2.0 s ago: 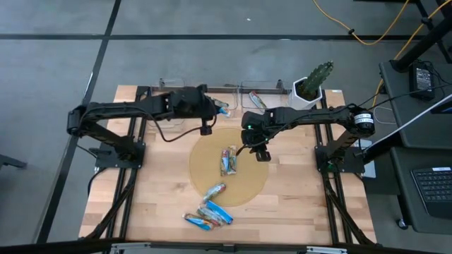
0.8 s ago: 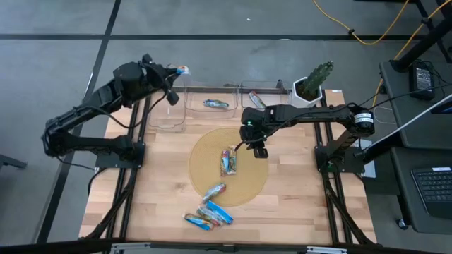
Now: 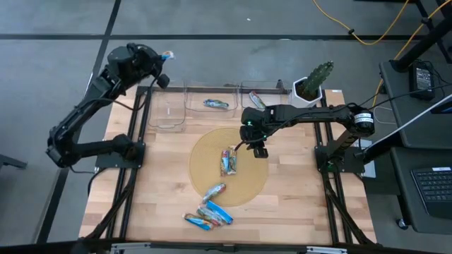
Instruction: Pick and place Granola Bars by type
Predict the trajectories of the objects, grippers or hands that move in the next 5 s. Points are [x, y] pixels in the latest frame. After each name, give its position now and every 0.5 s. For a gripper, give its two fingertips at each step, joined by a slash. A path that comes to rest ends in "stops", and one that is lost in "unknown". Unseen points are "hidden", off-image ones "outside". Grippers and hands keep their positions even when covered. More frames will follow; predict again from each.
blue granola bar: [163, 57] [164, 66] [166, 75] [167, 83] [168, 86] [170, 100] [172, 109] stops
robot's left gripper: [164, 56]/[165, 57] [166, 56]/[167, 57] [166, 71]/[167, 72] [170, 85]/[171, 86] [170, 89]/[171, 89] [174, 103]/[175, 103] [174, 107]/[175, 108] [173, 106]/[177, 110] [170, 98]/[175, 102] [171, 95]/[175, 100] [172, 94]/[176, 100]
robot's right gripper: [247, 149]/[247, 145] [248, 149]/[247, 145] [248, 149]/[247, 145] [248, 149]/[247, 145] [247, 149]/[247, 145] [246, 149]/[246, 144] [246, 149]/[246, 144] [246, 149]/[246, 144] [251, 150]/[250, 146] [245, 141]/[244, 136] [244, 144]/[236, 134]

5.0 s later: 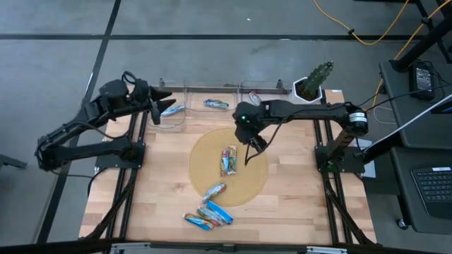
green granola bar: [232, 160] [232, 160] [232, 160] [232, 158] [232, 156] [216, 132] [213, 122] [213, 119] [212, 115] stops
robot's left gripper: [172, 94]/[176, 100] [173, 96]/[176, 102] [172, 94]/[176, 101] [173, 94]/[177, 101] [174, 95]/[178, 101] [175, 95]/[179, 101] [177, 98]/[180, 104] [188, 106]/[190, 115] [197, 107]/[199, 120] [203, 109]/[206, 122] [205, 110]/[207, 123]
robot's right gripper: [244, 144]/[236, 134] [241, 152]/[233, 145] [239, 152]/[231, 146] [237, 150]/[233, 148] [238, 145]/[238, 145] [224, 122]/[224, 122] [228, 114]/[228, 113] [227, 111]/[227, 111] [226, 105]/[226, 105] [224, 103]/[224, 103] [222, 105]/[222, 105]

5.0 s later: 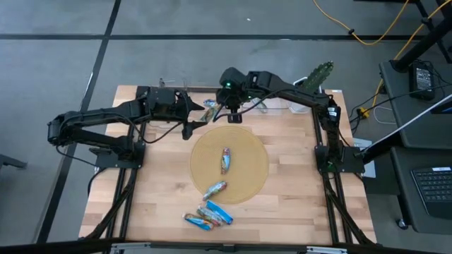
green granola bar: [210, 114] [210, 110] [209, 108] [210, 109] [211, 111] [192, 97] [177, 88] [160, 75] [163, 83] [165, 94] [165, 104]
robot's left gripper: [205, 110]/[207, 123] [206, 112]/[209, 125] [210, 114]/[211, 121] [211, 119]/[211, 120] [211, 121]/[211, 122] [192, 104]/[192, 105] [181, 101]/[181, 102] [160, 84]/[161, 85] [170, 90]/[171, 91] [172, 96]/[173, 97] [171, 104]/[172, 104]
robot's right gripper: [222, 105]/[222, 105] [219, 100]/[219, 100] [219, 98]/[219, 98] [221, 100]/[221, 100] [227, 98]/[227, 92] [235, 100]/[235, 94] [233, 106]/[233, 101] [234, 96]/[235, 90] [236, 90]/[237, 85] [238, 93]/[239, 88] [238, 93]/[239, 88]

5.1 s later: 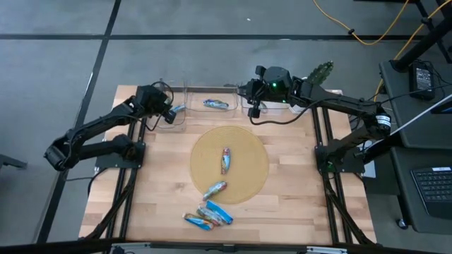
robot's left gripper: [171, 106]/[172, 106] [172, 109]/[173, 110] [172, 109]/[178, 113] [172, 103]/[178, 108] [174, 97]/[180, 104] [182, 108]/[185, 116] [182, 118]/[178, 129] stops
robot's right gripper: [238, 94]/[239, 88] [239, 95]/[240, 90] [238, 98]/[239, 93] [240, 101]/[241, 95] [240, 117]/[239, 111] [239, 128]/[237, 122] [238, 135]/[235, 128] [239, 145]/[233, 133] [238, 149]/[229, 140] [234, 153]/[225, 146] [232, 156]/[223, 149]

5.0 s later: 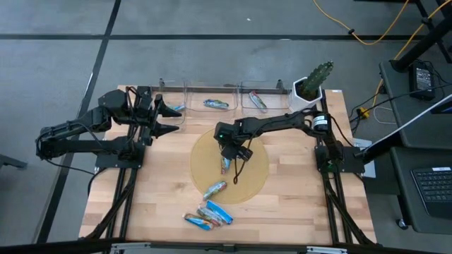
blue and red granola bar: [225, 161] [226, 161] [223, 149] [216, 127] [228, 111] [253, 87] [268, 78] [272, 78] [268, 86] [265, 94] [265, 93]
robot's right gripper: [232, 156]/[223, 149] [231, 155]/[225, 151] [228, 142]/[227, 141] [221, 121]/[221, 119] [238, 108]/[238, 106] [263, 85]/[264, 84] [277, 77]/[278, 76] [282, 77]/[283, 77] [277, 86]/[277, 86] [273, 93]/[273, 93] [273, 92]/[273, 92]

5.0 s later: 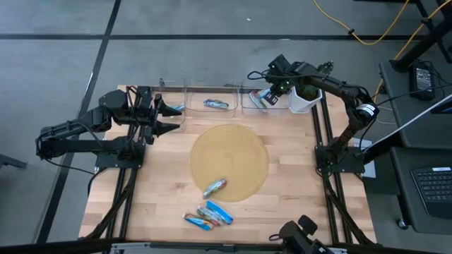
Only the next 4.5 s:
robot's left gripper: [182, 114]/[180, 126] [182, 114]/[180, 125] [182, 114]/[180, 125] [182, 114]/[180, 125] [182, 114]/[180, 125] [183, 115]/[181, 126] [195, 143]/[193, 153] [197, 174]/[197, 184] [201, 175]/[202, 185] [204, 177]/[205, 187]
robot's right gripper: [273, 92]/[273, 92] [275, 90]/[275, 89] [272, 91]/[272, 91] [271, 94]/[272, 93] [271, 95]/[273, 93] [267, 93]/[269, 91] [261, 104]/[262, 100] [260, 114]/[260, 110] stops

